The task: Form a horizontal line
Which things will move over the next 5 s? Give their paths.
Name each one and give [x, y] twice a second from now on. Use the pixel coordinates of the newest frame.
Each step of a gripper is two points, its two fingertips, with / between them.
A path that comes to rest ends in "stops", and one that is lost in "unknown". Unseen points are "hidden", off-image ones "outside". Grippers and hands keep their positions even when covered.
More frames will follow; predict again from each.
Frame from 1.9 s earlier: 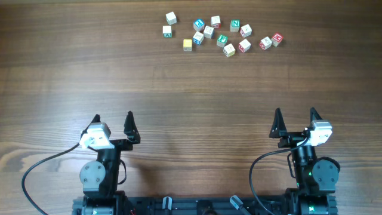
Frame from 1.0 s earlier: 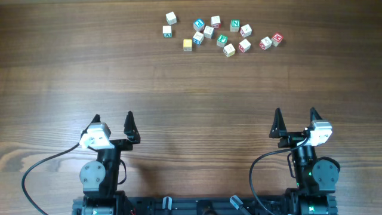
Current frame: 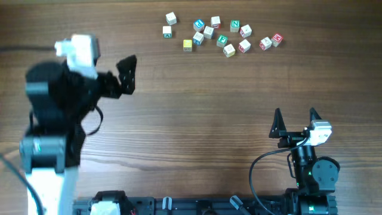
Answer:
left gripper: [94, 55]/[134, 56] [155, 33]/[176, 35] [183, 31]/[200, 34] [183, 40]/[200, 42] [185, 44]/[196, 45] [198, 52]/[208, 55] [218, 75]/[228, 80] [238, 98]/[247, 105] [238, 101]/[248, 108] [246, 103]/[255, 110] [259, 96]/[268, 106]

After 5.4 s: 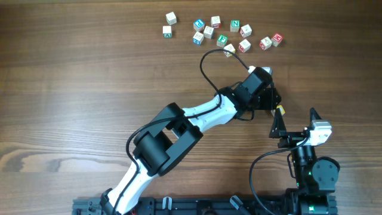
green letter block: [222, 41] [222, 41] [222, 41] [222, 41] [222, 41] [222, 41] [222, 41] [220, 41] [218, 43] [241, 35] [279, 67]
left gripper: [270, 90]/[278, 102] [230, 47]/[236, 56] [164, 50]/[171, 53] [130, 62]/[141, 60] [119, 82]/[133, 78] [115, 93]/[129, 89] stops
right gripper: [278, 108]/[312, 107] [278, 108]/[312, 107] [278, 108]/[312, 107] [282, 105]/[299, 112] [272, 80]/[286, 87] [262, 53]/[273, 50] [236, 30]/[244, 21] [215, 40]/[225, 28] [213, 49]/[221, 39] [239, 39]/[244, 30] [277, 70]/[282, 62]

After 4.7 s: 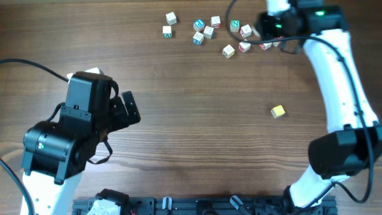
green letter block: [257, 30] [294, 93] [291, 99] [290, 104] [290, 106] stops
left gripper: [115, 96]/[129, 92] [115, 96]/[129, 92] [115, 96]/[129, 92] [115, 95]/[129, 91] [115, 94]/[129, 90] [138, 64]/[151, 62] [172, 28]/[185, 28] [193, 40]/[204, 42] [213, 52]/[223, 57] [246, 84]/[255, 90] [256, 95]/[265, 103]
right gripper: [255, 34]/[260, 24] [291, 93]/[297, 87] [288, 99]/[295, 95] [289, 88]/[297, 80] [293, 66]/[301, 48] [299, 60]/[310, 38] [306, 64]/[321, 42] [313, 63]/[329, 41] [320, 62]/[338, 41] [335, 65]/[357, 45] [329, 64]/[349, 44]

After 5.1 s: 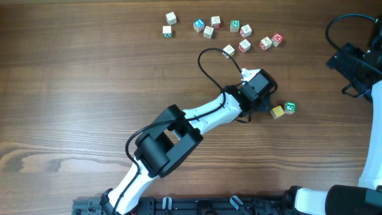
yellow letter block: [278, 112] [278, 112] [278, 112] [278, 112] [278, 112] [275, 108] [271, 105] [269, 102] [270, 100] [270, 96] [269, 94]
left gripper: [258, 97]/[267, 105] [255, 89]/[269, 101] [251, 88]/[258, 95] [252, 92]/[255, 98] [256, 94]/[258, 100] stops
right gripper: [328, 63]/[347, 44] [319, 80]/[334, 63] [300, 107]/[308, 94] [286, 117]/[291, 111] [282, 119]/[286, 113] [280, 115]/[283, 111] [277, 112]/[280, 108] [274, 109]/[277, 105] [273, 107]/[275, 104] [270, 105]/[273, 101] [266, 109]/[269, 106]

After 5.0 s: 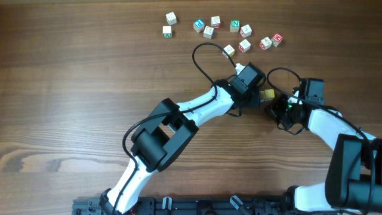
green letter block: hidden [283, 109] [271, 114] [256, 118] hidden hidden hidden [290, 95] stops
left gripper: [256, 94]/[258, 100] [256, 94]/[258, 100] [257, 94]/[258, 99] [250, 90]/[252, 95] [223, 78]/[225, 83] [219, 75]/[222, 79] [237, 81]/[239, 85] [240, 85]/[243, 89] [249, 91]/[251, 95] [251, 92]/[253, 97] [253, 93]/[255, 97]
right gripper: [266, 110]/[269, 106] [285, 107]/[288, 102] [285, 104]/[288, 100] [276, 101]/[279, 98] [263, 113]/[267, 108] [266, 117]/[271, 109] [284, 102]/[290, 93] [288, 96]/[294, 88] [298, 95]/[301, 91] [299, 93]/[302, 89] [297, 91]/[300, 89]

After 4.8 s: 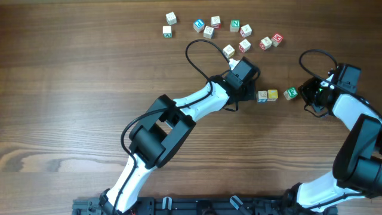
green letter block: [291, 93] [289, 94] [287, 95] [284, 96] stops
left gripper: [252, 92]/[254, 97] [255, 94]/[257, 99] [257, 94]/[258, 99] [257, 94]/[258, 99] [257, 94]/[258, 99] [257, 94]/[258, 99] [258, 94]/[259, 99] [258, 95]/[259, 99] [256, 94]/[257, 99] [239, 85]/[242, 90] [230, 79]/[233, 84]
right gripper: [298, 91]/[301, 88] [295, 93]/[298, 90] [294, 93]/[297, 90] [290, 95]/[292, 92] [289, 97]/[292, 94] [289, 88]/[292, 85] [286, 86]/[289, 83] [284, 85]/[286, 82] [284, 83]/[286, 81] [281, 79]/[284, 76] [273, 83]/[276, 80]

